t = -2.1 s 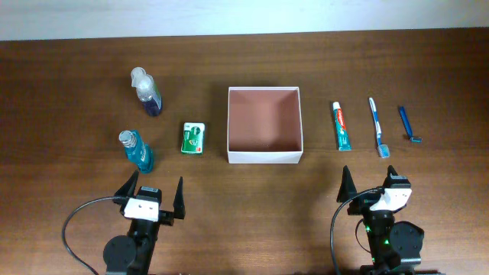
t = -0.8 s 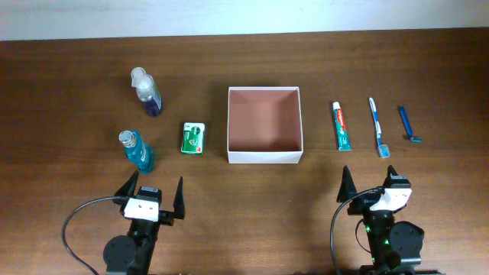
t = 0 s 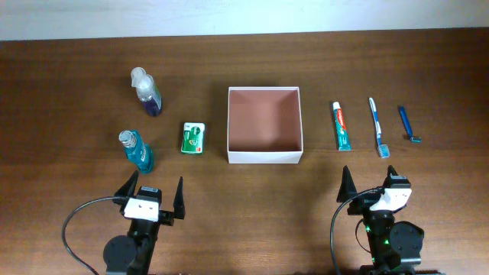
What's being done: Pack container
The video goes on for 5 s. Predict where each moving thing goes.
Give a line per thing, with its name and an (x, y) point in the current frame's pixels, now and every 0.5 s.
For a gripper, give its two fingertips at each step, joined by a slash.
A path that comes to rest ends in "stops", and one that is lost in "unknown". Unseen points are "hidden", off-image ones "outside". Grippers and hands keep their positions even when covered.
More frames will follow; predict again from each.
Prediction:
robot's left gripper: (138, 172)/(179, 178) (138, 172)/(179, 178) (136, 166)/(179, 174) (120, 153)/(169, 163) (111, 109)/(160, 119) (83, 126)/(126, 118) (95, 130)/(135, 123) (108, 133)/(144, 129) (117, 130)/(153, 128) (114, 130)/(150, 128) (113, 133)/(150, 131)

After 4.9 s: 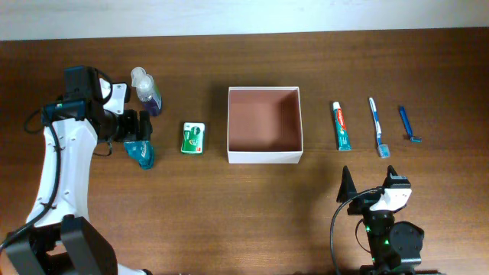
teal mouthwash bottle: (138, 148) (139, 148) (139, 148) (139, 148) (138, 149) (140, 150) (141, 148) (144, 142) (172, 105) (214, 74) (227, 86)
robot's left gripper: (114, 134)/(151, 131) (114, 136)/(150, 134) (115, 134)/(151, 134) (122, 136)/(146, 135) (128, 138)/(142, 138) (124, 143)/(147, 141) (129, 144)/(143, 143) (132, 145)/(145, 143) (144, 101)/(158, 100) (223, 58)/(238, 63) (239, 78)/(252, 81)

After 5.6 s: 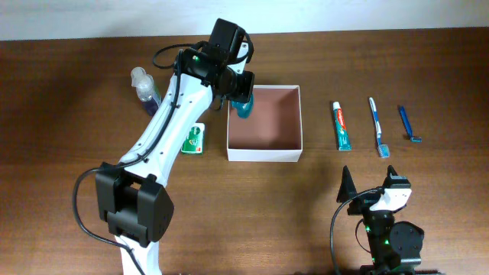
teal mouthwash bottle: (241, 100) (236, 100) (235, 103) stops
robot's left gripper: (234, 88)/(247, 91) (227, 92)/(241, 93) (227, 95)/(241, 95) (227, 95)/(241, 95) (224, 94)/(237, 94) (224, 94)/(237, 94) (223, 94)/(238, 94) (222, 92)/(240, 91) (215, 59)/(235, 59) (130, 50)/(157, 46) (101, 49)/(128, 48)

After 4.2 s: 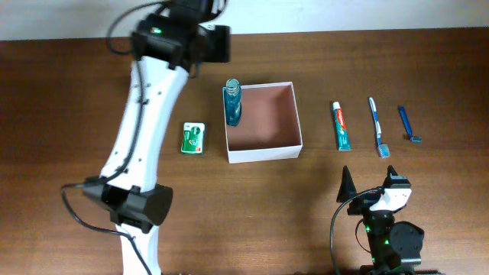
clear pump bottle with purple liquid: hidden hidden (147, 92) (147, 92) (147, 92) (147, 92) (148, 94) (146, 91) (162, 73) (205, 62) (241, 77)
robot's left gripper: (192, 46)/(218, 47) (97, 51)/(124, 45) (114, 59)/(138, 59) (122, 56)/(145, 57) (135, 70)/(156, 72) (135, 79)/(155, 80) (139, 80)/(150, 81) (139, 82)/(150, 82) (136, 42)/(148, 41) (225, 20)/(231, 22) (262, 36)/(269, 38)

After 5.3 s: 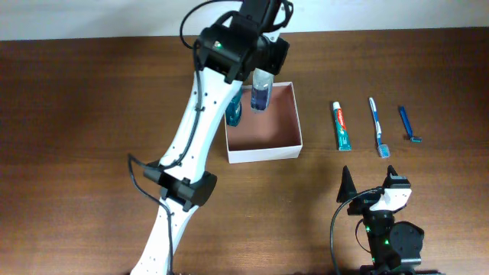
clear pump bottle with purple liquid: (262, 86) (260, 92) (260, 102) (262, 95) (261, 98) (260, 104) (259, 109) stops
robot's left gripper: (269, 50)/(276, 53) (267, 57)/(274, 60) (268, 70)/(275, 73) (265, 68)/(274, 71) (260, 74)/(269, 78) (253, 73)/(262, 77) (249, 70)/(265, 76) (258, 65)/(267, 69) (293, 87)/(293, 87) (292, 110)/(292, 110) (278, 112)/(278, 112)

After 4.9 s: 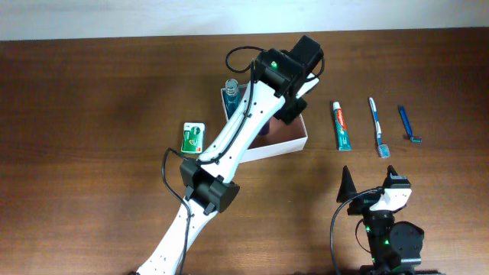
clear pump bottle with purple liquid: (258, 112) (258, 112) (256, 110) (254, 108) (249, 104) stops
robot's left gripper: (281, 111)/(281, 111) (275, 112)/(275, 112) (270, 112)/(270, 112) (264, 108)/(264, 108) (255, 104)/(255, 104) (271, 108)/(271, 108) (292, 122)/(292, 122) (316, 106)/(316, 106) (315, 114)/(315, 114) (312, 123)/(312, 123) (308, 128)/(308, 128)

